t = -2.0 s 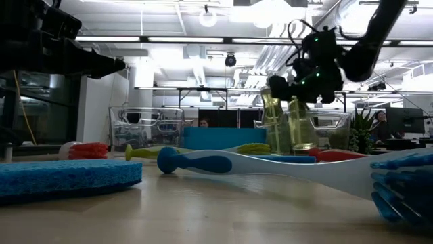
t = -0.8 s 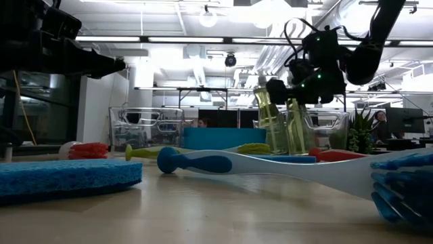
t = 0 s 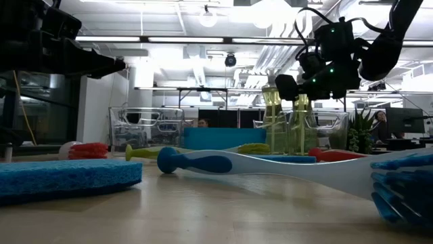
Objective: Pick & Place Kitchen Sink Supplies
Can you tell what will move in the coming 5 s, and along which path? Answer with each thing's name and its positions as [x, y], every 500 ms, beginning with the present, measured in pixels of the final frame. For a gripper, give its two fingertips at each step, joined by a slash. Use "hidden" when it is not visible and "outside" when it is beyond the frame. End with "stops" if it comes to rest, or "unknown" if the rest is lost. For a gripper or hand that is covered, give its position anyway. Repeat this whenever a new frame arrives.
robot's right gripper: [282, 96]/[302, 96] [286, 88]/[306, 87] [285, 82]/[305, 81] [288, 79]/[308, 77] [290, 74]/[310, 73] [289, 60]/[308, 57] [278, 26]/[296, 26] outside/[277, 4] outside outside outside/[307, 1]

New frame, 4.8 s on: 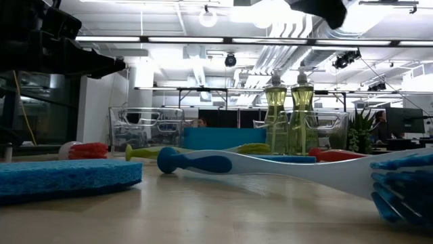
robot's left gripper: [125, 67]/[115, 63] [125, 67]/[115, 63] [125, 67]/[115, 63] [125, 67]/[115, 63] [125, 67]/[115, 63] [125, 67]/[115, 63] [125, 67]/[115, 63] [125, 67]/[115, 63] [125, 67]/[115, 63] [114, 50]/[94, 41] outside
robot's right gripper: outside/[290, 4] outside/[329, 14] [342, 27]/[339, 32] [346, 39]/[346, 39] [346, 59]/[346, 59] stops

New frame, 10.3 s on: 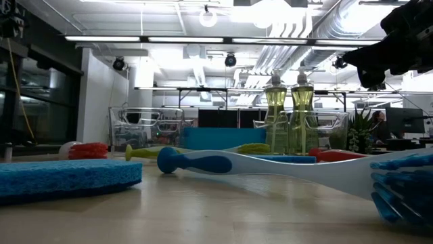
yellow dish soap bottle: hidden hidden hidden [125, 7] [190, 10] [216, 16] [228, 20] [231, 22] stops
robot's right gripper: [345, 55]/[344, 56] [345, 55]/[344, 56] [345, 55]/[345, 56] [341, 57]/[341, 57] [339, 57]/[339, 57] [340, 33]/[340, 35] [344, 15]/[343, 16] [304, 1]/[303, 3] outside outside outside

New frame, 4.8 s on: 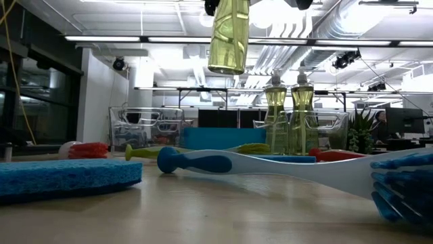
yellow dish soap bottle: [230, 24] [230, 24] [231, 23] [232, 23] [233, 23] [232, 24] [231, 27] [234, 26] [238, 30] [245, 41] [253, 53]
robot's left gripper: outside outside outside outside outside outside outside outside outside outside [208, 3]/outside
robot's right gripper: outside outside outside outside outside outside outside outside outside outside [235, 1]/[242, 16]

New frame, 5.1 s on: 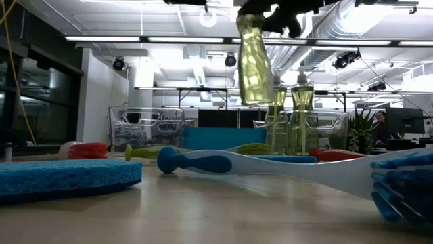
yellow dish soap bottle: [254, 55] [279, 63] [303, 72] [305, 83] [301, 97] [298, 107] [296, 112] [296, 113] [297, 112] [301, 111] [302, 111]
robot's left gripper: [201, 2]/outside outside outside outside stops
robot's right gripper: [239, 11]/[249, 24] [268, 28]/[284, 33] [283, 41]/[301, 43] [284, 56]/[303, 56] [278, 70]/[298, 70] [277, 81]/[298, 81] [276, 85]/[297, 85] [271, 89]/[292, 88] [267, 91]/[291, 89] [278, 73]/[301, 71] [288, 54]/[309, 57]

